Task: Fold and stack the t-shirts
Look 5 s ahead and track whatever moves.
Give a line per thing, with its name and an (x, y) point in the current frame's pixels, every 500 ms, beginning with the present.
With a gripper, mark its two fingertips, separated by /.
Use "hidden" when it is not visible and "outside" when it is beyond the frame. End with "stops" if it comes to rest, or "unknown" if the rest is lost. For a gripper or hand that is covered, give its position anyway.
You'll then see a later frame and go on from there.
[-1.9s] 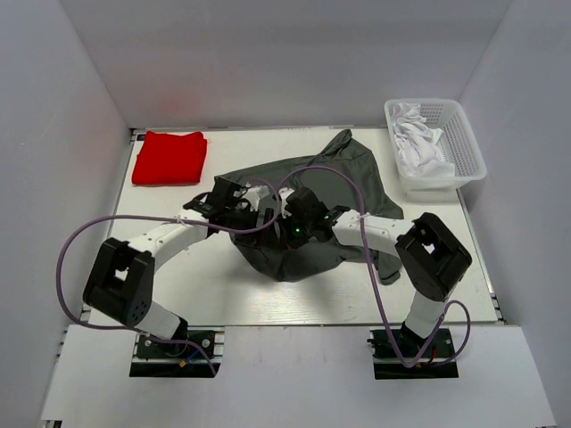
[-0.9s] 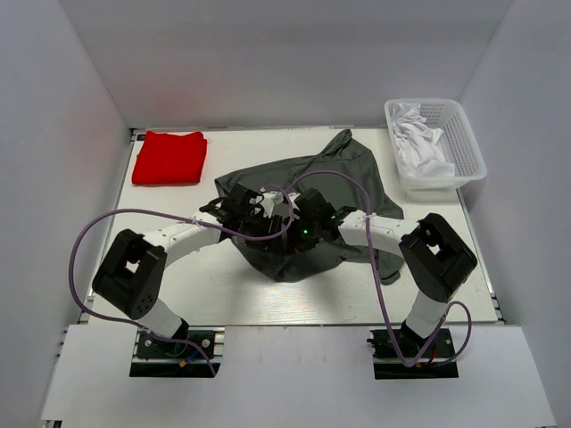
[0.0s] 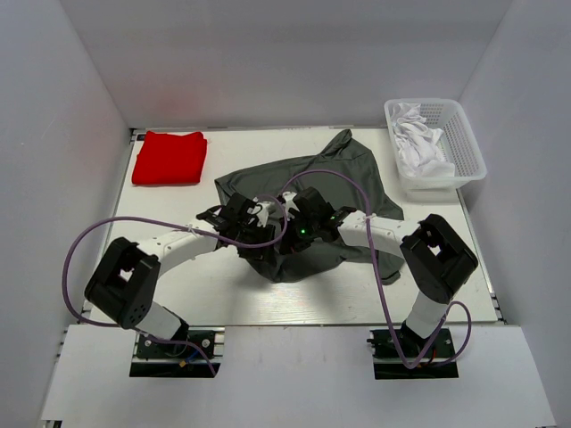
dark grey t-shirt: (314, 210) (314, 210) (314, 210) (314, 210) (314, 210) (314, 210) (312, 212) (306, 218) stops
robot's left gripper: (264, 261)/(276, 264) (271, 260)/(275, 261) (258, 275)/(263, 276) (261, 259)/(276, 261) (266, 258)/(279, 261) (274, 265)/(277, 266) (259, 279)/(259, 279) (247, 287)/(247, 287) (248, 277)/(248, 277) (246, 272)/(246, 272) (247, 271)/(247, 271)
robot's right gripper: (281, 251)/(281, 251) (281, 251)/(281, 251) (279, 249)/(279, 249) (282, 246)/(282, 246) (281, 238)/(304, 232) (303, 215)/(328, 212) (317, 214)/(343, 214) (339, 224)/(366, 230) (381, 274)/(403, 287) (383, 259)/(405, 273) (383, 259)/(383, 259)

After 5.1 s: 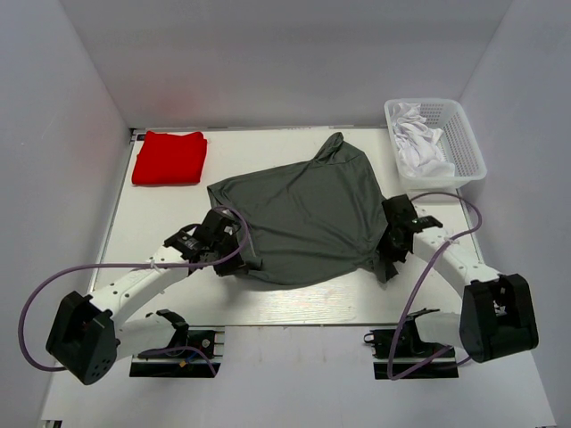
dark grey t-shirt: (305, 218) (303, 213) (302, 213) (302, 213) (303, 211) (311, 200) (306, 171) (316, 175) (331, 198) (341, 233) (319, 253)
robot's left gripper: (247, 271)/(247, 271) (248, 267)/(248, 267) (249, 268)/(249, 268) (250, 268)/(250, 268) (250, 262)/(250, 262) (245, 218)/(245, 218) (196, 156)/(196, 156) (168, 114)/(168, 114) (158, 130)/(158, 130) (148, 172)/(148, 172) (193, 160)/(193, 160)
robot's right gripper: (383, 257)/(383, 257) (362, 211)/(375, 217) (375, 224)/(400, 233) (371, 232)/(385, 239) (379, 237)/(379, 237) (394, 204)/(394, 204) (442, 127)/(442, 127) (492, 77)/(492, 77) (537, 106)/(537, 106) (565, 150)/(565, 150) (456, 125)/(456, 125)

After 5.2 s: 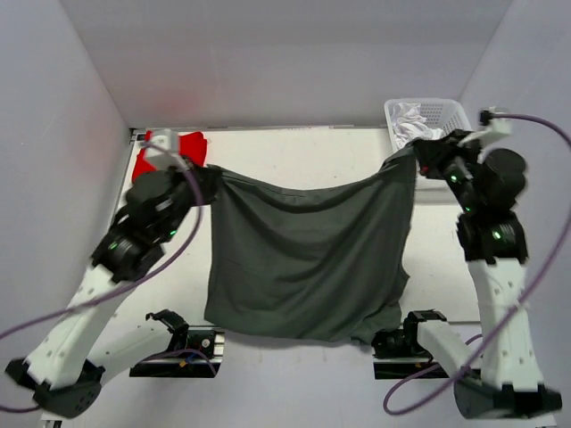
dark grey t-shirt: (310, 259) (307, 241) (305, 223) (305, 219) (305, 224) (305, 230) stops
robot's left gripper: (219, 168)/(219, 168) (218, 175)/(218, 175) (225, 156)/(225, 156) (228, 153)/(228, 153) (224, 163)/(224, 163) (221, 180)/(221, 180) (207, 212)/(227, 201) (208, 185)/(231, 174) (216, 191)/(227, 188) (220, 191)/(220, 191) (217, 191)/(218, 191)
robot's right gripper: (417, 140)/(417, 140) (384, 158)/(384, 158) (373, 132)/(373, 132) (362, 139)/(362, 139) (368, 152)/(368, 152) (377, 184)/(377, 184) (372, 220)/(379, 223) (372, 192)/(397, 201) (364, 179)/(390, 184) (367, 182)/(367, 182) (384, 181)/(384, 181)

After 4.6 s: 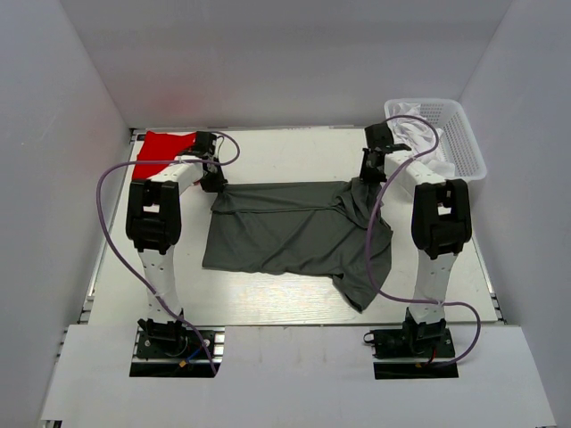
robot's left gripper: (219, 191)/(220, 191) (217, 191)/(218, 191) (213, 191)/(217, 190) (199, 180)/(224, 172) (198, 190)/(224, 181) (198, 191)/(224, 182) (199, 192)/(224, 182) (200, 192)/(226, 182) (202, 194)/(228, 185) (206, 195)/(230, 185) (232, 198)/(253, 188)
robot's right gripper: (368, 182)/(368, 182) (385, 182)/(385, 182) (369, 175)/(388, 178) (340, 196)/(364, 192) (339, 214)/(346, 213) (351, 207)/(351, 207) (341, 220)/(359, 217) (326, 200)/(349, 196) (323, 207)/(338, 205) (319, 208)/(333, 207) (355, 179)/(379, 185)

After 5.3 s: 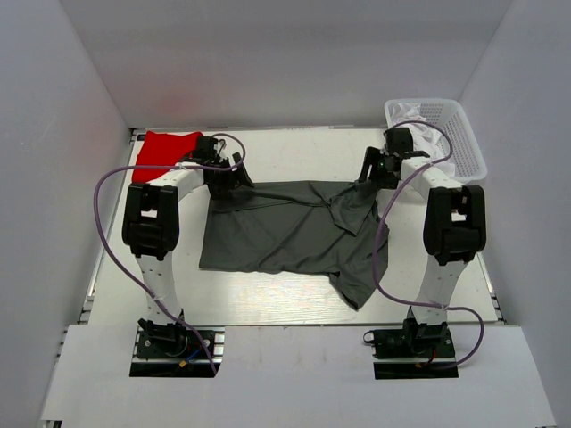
dark grey t-shirt: (300, 233) (300, 233) (299, 233) (298, 232) (298, 232) (298, 232) (298, 232) (298, 232) (297, 231) (296, 225) (295, 218)
robot's left gripper: (232, 196)/(253, 186) (229, 197)/(250, 187) (226, 199)/(247, 189) (224, 200)/(246, 190) (225, 190)/(248, 181) (203, 235)/(228, 220) (203, 273)/(220, 258) (206, 274)/(214, 267) (211, 267)/(211, 267) (211, 239)/(211, 239) (211, 221)/(211, 221)
robot's right gripper: (360, 181)/(378, 186) (375, 182)/(375, 182) (382, 184)/(382, 184) (379, 183)/(379, 183) (362, 165)/(383, 172) (337, 224)/(360, 223) (341, 306)/(366, 308) (344, 304)/(361, 308) (356, 302)/(356, 302) (350, 255)/(350, 255) (368, 211)/(368, 211)

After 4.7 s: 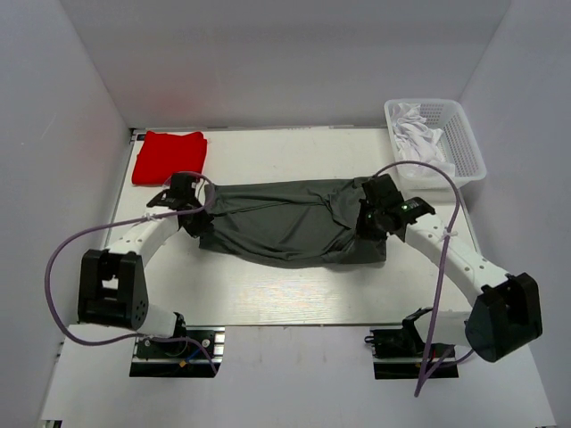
dark grey t-shirt: (295, 222) (295, 215) (294, 210) (291, 204) (291, 204) (291, 204) (289, 202) (290, 202) (290, 205) (283, 220) (273, 242)
robot's left gripper: (212, 230)/(212, 230) (211, 213)/(211, 213) (215, 202)/(215, 202) (204, 196)/(226, 183) (210, 182)/(233, 170) (220, 198)/(241, 186) (218, 199)/(240, 187) (221, 188)/(243, 177) (218, 199)/(238, 186) (221, 236)/(242, 223) (238, 315)/(259, 297)
robot's right gripper: (357, 236)/(357, 236) (369, 203)/(369, 203) (365, 184)/(365, 184) (350, 170)/(369, 172) (340, 196)/(362, 200) (326, 196)/(346, 202) (313, 162)/(331, 168) (333, 173)/(355, 179) (346, 204)/(367, 215) (341, 198)/(361, 206) (294, 168)/(313, 172)

